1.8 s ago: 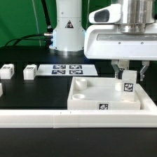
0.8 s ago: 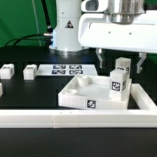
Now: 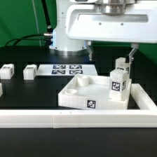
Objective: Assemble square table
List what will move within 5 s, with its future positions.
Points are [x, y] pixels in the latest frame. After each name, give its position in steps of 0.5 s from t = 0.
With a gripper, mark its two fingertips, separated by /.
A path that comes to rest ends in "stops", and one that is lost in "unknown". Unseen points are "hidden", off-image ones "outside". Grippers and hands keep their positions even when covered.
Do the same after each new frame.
white square tabletop: [95, 92] [95, 92] [95, 92] [95, 92] [95, 92] [95, 92] [95, 92] [93, 92] [93, 91] [94, 90] [94, 88]
white tagged table leg: [118, 85] [118, 85] [118, 85] [118, 85] [118, 85] [118, 85] [118, 85] [116, 84] [116, 84] [118, 82] [120, 79]
white tagged table leg: [123, 71] [123, 71] [123, 71] [123, 71] [123, 71] [123, 71] [123, 71] [120, 70] [120, 70] [117, 68] [111, 66]
gripper: [94, 60]/[123, 62] [64, 65]/[92, 66] [59, 67]/[86, 69] [56, 77]/[80, 80] [56, 81]/[79, 84] [53, 85]/[76, 88] [57, 86]/[77, 89] [66, 87]/[68, 88] [66, 87]/[68, 88] [65, 87]/[68, 87] [64, 87]/[67, 87]

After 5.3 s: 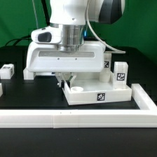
white square tabletop: [93, 87] [89, 84] [91, 83] [81, 81] [88, 84] [95, 88] [101, 92] [105, 93] [103, 95] [101, 96] [101, 96]
white tagged table leg: [120, 76] [117, 70] [120, 68] [108, 64] hidden hidden hidden hidden hidden hidden hidden
white tagged table leg: [105, 64] [92, 62] [89, 61] hidden hidden hidden [79, 68] [80, 69] [79, 71] [78, 71] [78, 72]
gripper: [63, 87]/[66, 87] [62, 87]/[64, 87] [73, 88]/[75, 88] [72, 88]/[73, 87] [86, 94]/[87, 93] [85, 94]/[86, 94] [102, 103]/[101, 102] [107, 105]/[106, 104] [107, 105]/[107, 103] [103, 104]/[102, 103] [100, 105]/[99, 97]

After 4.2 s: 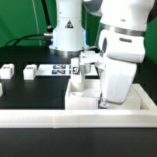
gripper: [104, 104]/[104, 103] [102, 106]/[102, 102] [99, 104]/[98, 90] [86, 74]/[87, 65] [71, 65]/[76, 57] [55, 70]/[75, 66] [52, 71]/[77, 71] [21, 69]/[47, 69] [7, 68]/[34, 69] [11, 69]/[36, 70] [13, 70]/[38, 70]

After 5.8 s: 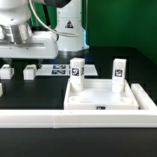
white tagged table leg: [30, 72] [30, 72] [30, 72] [30, 72] [31, 72] [31, 72] [32, 70] [34, 66] [36, 62] [33, 63] [41, 63]
gripper: [15, 67]/[36, 68] [16, 68]/[37, 68] [19, 69]/[39, 68] [20, 71]/[40, 72] [22, 72]/[40, 72] [26, 72]/[35, 72] [29, 67]/[38, 67] [29, 63]/[38, 63] [31, 62]/[42, 62] [28, 63]/[39, 62] [33, 62]/[45, 62]

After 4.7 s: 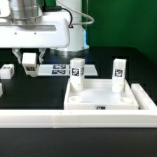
white tagged table leg: [31, 64] [48, 61] [58, 63] [90, 64] [94, 66] [108, 68] [115, 70] [117, 71] [122, 74] [129, 77] [128, 82]
gripper: [25, 64]/[36, 64] [41, 60]/[53, 60] [52, 61]/[65, 61] [76, 60]/[89, 60] [86, 62]/[100, 62] [99, 65]/[112, 64] [111, 66]/[125, 65] [110, 67]/[124, 67] [112, 67]/[126, 67] [123, 73]/[137, 72] [121, 76]/[135, 75]

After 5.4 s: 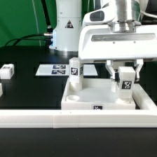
white square tabletop: [98, 96] [98, 96] [98, 96] [98, 96] [98, 96] [98, 96] [98, 96] [99, 97] [100, 97] [104, 98] [107, 99]
white tagged table leg: [118, 73] [118, 73] [119, 73] [119, 73] [119, 73] [119, 73] [119, 73] [119, 73] [119, 73] [121, 74] [123, 74]
white tagged table leg: [76, 71] [76, 72] [77, 72] [77, 72] [77, 72] [77, 72] [77, 72] [77, 72] [77, 73] [78, 73] [81, 74]
white tagged table leg: [126, 85] [126, 85] [127, 86] [127, 86] [127, 86] [127, 86] [127, 86] [127, 86] [127, 86] [130, 86] [133, 86]
gripper: [119, 80]/[132, 80] [119, 80]/[132, 80] [111, 82]/[139, 81] [111, 75]/[141, 75] [110, 78]/[140, 77] [109, 78]/[139, 76] [110, 78]/[139, 76] [117, 78]/[130, 77] [119, 77]/[132, 77] [125, 77]/[138, 79] [132, 76]/[141, 80]

